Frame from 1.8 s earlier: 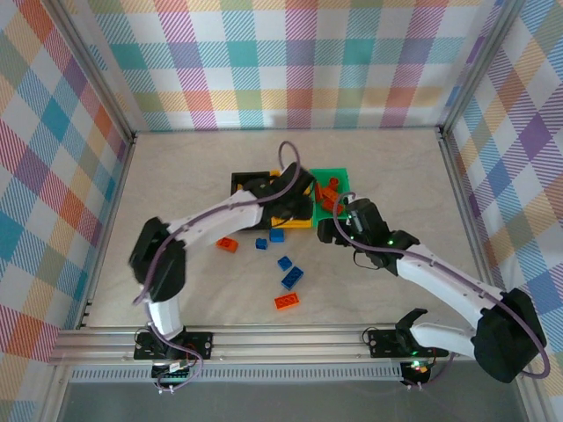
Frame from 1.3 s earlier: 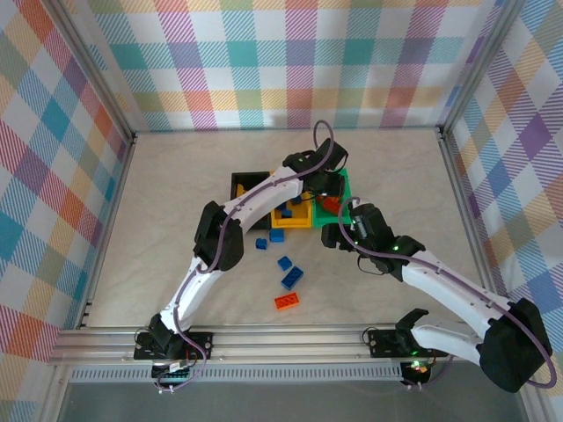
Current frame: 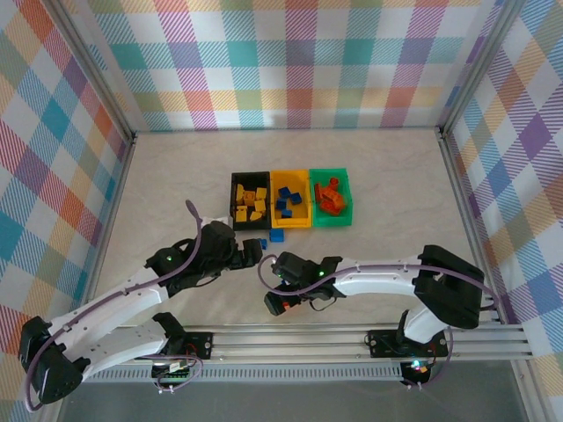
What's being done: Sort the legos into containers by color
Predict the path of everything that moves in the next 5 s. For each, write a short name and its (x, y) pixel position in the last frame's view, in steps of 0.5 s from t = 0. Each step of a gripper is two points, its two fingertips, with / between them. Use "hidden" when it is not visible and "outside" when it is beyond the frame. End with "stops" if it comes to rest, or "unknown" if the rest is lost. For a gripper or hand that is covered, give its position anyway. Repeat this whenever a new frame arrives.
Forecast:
long orange lego brick: (287, 301) hidden hidden hidden (331, 207) hidden hidden hidden hidden (330, 212) (330, 212)
small blue lego brick: (261, 244) (261, 244) (261, 244) (261, 244) (261, 244) hidden hidden hidden hidden (296, 207) (296, 207)
robot's left gripper: (225, 252)/(256, 248) (217, 253)/(248, 247) (214, 256)/(245, 250) (213, 261)/(244, 255) (211, 264)/(242, 257) (228, 254)/(257, 253) (248, 240)/(270, 244) (254, 241)/(264, 242) (277, 204)/(288, 204) (283, 197)/(304, 196) (251, 201)/(282, 196)
robot's right gripper: (272, 304)/(298, 288) (274, 305)/(296, 290) (288, 292)/(306, 282) (308, 198)/(327, 198) (311, 181)/(336, 184) (303, 201)/(329, 202) (313, 216)/(340, 218) (315, 216)/(341, 217) (317, 222)/(344, 223) (318, 228)/(344, 228) (284, 249)/(310, 242)

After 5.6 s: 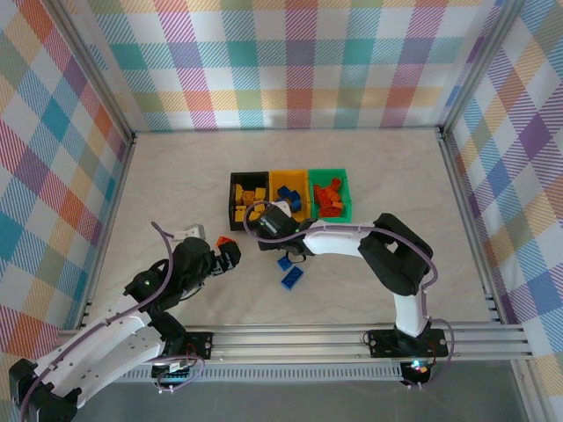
small blue lego brick: (284, 263) (284, 263) (284, 263) (284, 263) (284, 263) hidden hidden hidden hidden hidden (297, 211)
robot's left gripper: (206, 258)/(234, 248) (206, 259)/(234, 249) (207, 260)/(235, 250) (217, 259)/(246, 251) (242, 263)/(271, 263) (270, 257)/(296, 262) (268, 260)/(287, 262) (259, 264)/(278, 266) (267, 259)/(276, 260) (284, 206)/(293, 206) (284, 201)/(304, 201)
robot's right gripper: (265, 237)/(288, 232) (272, 237)/(285, 234) (278, 226)/(291, 223) (279, 185)/(297, 184) (290, 204)/(314, 203) (306, 225)/(330, 223) (310, 228)/(334, 227) (309, 225)/(334, 224) (310, 228)/(335, 227) (316, 232)/(341, 231) (320, 233)/(346, 233)

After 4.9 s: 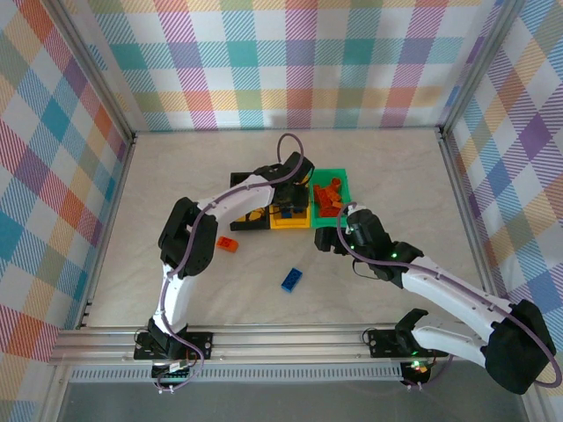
short orange lego brick: (227, 244) (227, 244) (227, 244) (227, 244) (227, 244) (227, 244) (227, 244) (227, 244) (227, 244) (234, 254) (255, 283)
long blue lego brick: (291, 280) hidden hidden hidden hidden hidden hidden (296, 195) stops
robot's left gripper: (286, 200)/(301, 200) (280, 230)/(307, 237) (283, 278)/(304, 289) (284, 280)/(293, 284) (268, 236)/(277, 237) (288, 186)/(297, 185) (280, 191)/(304, 187) (233, 209)/(247, 203) (215, 231)/(219, 228) (226, 242)/(229, 240) (239, 262)/(250, 256)
robot's right gripper: (319, 233)/(345, 233) (320, 233)/(347, 233) (321, 233)/(347, 234) (322, 232)/(349, 233) (322, 233)/(349, 234) (323, 232)/(350, 234) (324, 232)/(350, 234) (323, 232)/(350, 234) (323, 232)/(350, 233) (318, 232)/(344, 233) (275, 253)/(299, 245)

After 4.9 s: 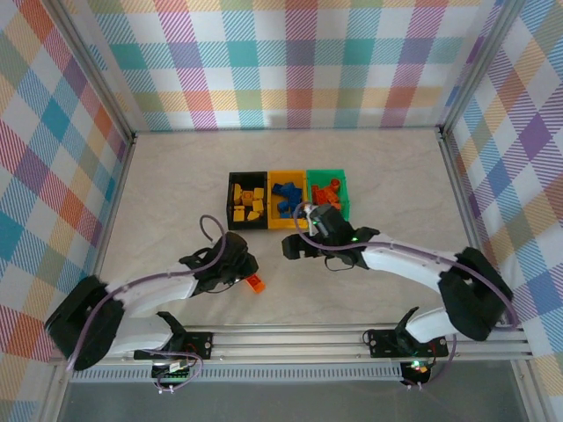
short orange lego brick: (254, 282) (256, 286) hidden (275, 268) hidden hidden hidden (314, 205) (329, 204) stops
robot's left gripper: (248, 266)/(253, 264) (203, 252)/(230, 237) (196, 254)/(223, 238) (196, 254)/(223, 238) (194, 259)/(221, 243) (193, 259)/(221, 244) (193, 260)/(220, 245) (198, 260)/(225, 244) (199, 260)/(225, 244) (184, 227)/(213, 214) (164, 215)/(194, 207)
robot's right gripper: (286, 247)/(310, 242) (245, 280)/(269, 266) (251, 284)/(263, 274) (271, 245)/(282, 239) (256, 232)/(279, 222) (267, 276)/(285, 263) (276, 270)/(285, 263) (311, 219)/(320, 216) (314, 192)/(339, 192) (332, 206)/(361, 208) (350, 207)/(382, 211)

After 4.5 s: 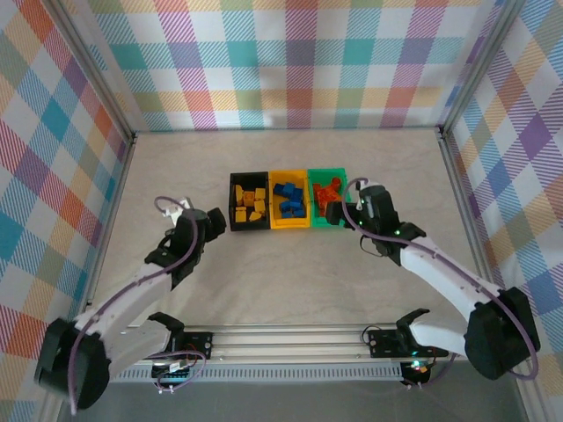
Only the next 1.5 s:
robot's left gripper: (183, 226)/(212, 213) (164, 215)/(194, 207) (175, 210)/(205, 205) (175, 209)/(205, 205)
robot's right gripper: (332, 206)/(362, 209) (351, 207)/(383, 211) (388, 215)/(419, 222) (374, 205)/(404, 207)

